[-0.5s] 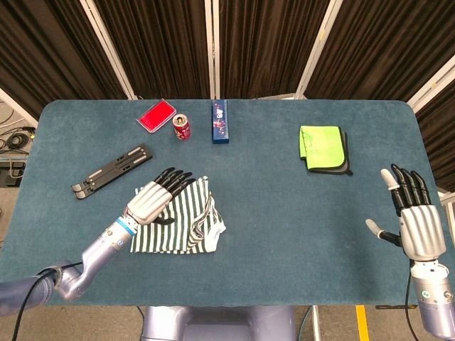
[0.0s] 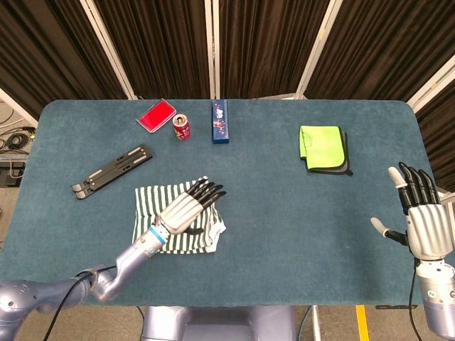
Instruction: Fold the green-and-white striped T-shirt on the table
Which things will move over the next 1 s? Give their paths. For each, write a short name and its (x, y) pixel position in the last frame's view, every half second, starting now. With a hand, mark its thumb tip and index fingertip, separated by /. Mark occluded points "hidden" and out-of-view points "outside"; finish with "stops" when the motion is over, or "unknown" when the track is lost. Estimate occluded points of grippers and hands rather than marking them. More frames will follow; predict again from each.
left hand: (203, 230)/(226, 193) (209, 232)/(232, 195) (206, 221)/(226, 181)

